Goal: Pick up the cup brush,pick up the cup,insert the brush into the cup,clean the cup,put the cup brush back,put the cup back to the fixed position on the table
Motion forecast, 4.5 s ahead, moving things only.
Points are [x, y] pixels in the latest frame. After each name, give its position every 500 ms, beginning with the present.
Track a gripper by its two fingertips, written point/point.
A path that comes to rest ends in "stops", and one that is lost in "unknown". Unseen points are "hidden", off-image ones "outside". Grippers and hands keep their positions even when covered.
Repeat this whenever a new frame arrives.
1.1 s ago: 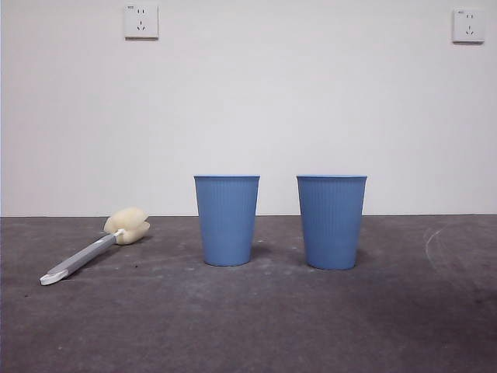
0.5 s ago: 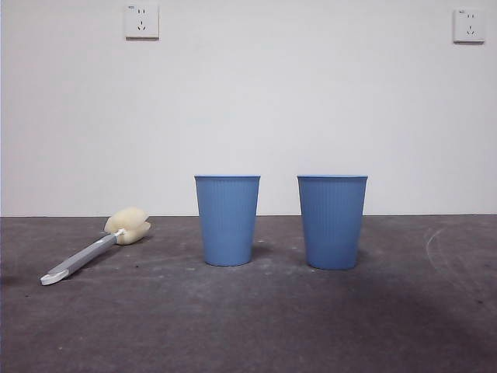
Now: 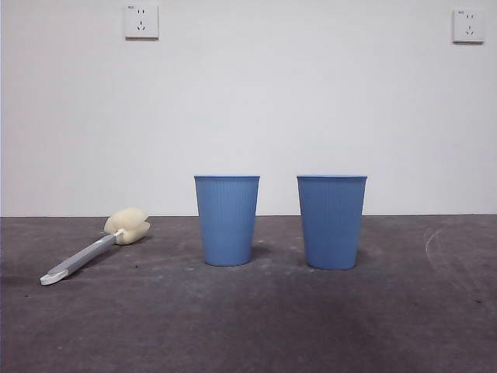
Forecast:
cup brush with sponge head and gray handle: [99, 246] [99, 246] [99, 246] [99, 246] [99, 246] [99, 246] [99, 246] [104, 246] [95, 132] [77, 75]
left gripper: outside outside outside [5, 189]/[70, 181] [25, 260]/[99, 264] [37, 271]/[94, 274] [51, 270]/[76, 274] [53, 269]/[72, 274] [29, 145]/[52, 150] outside

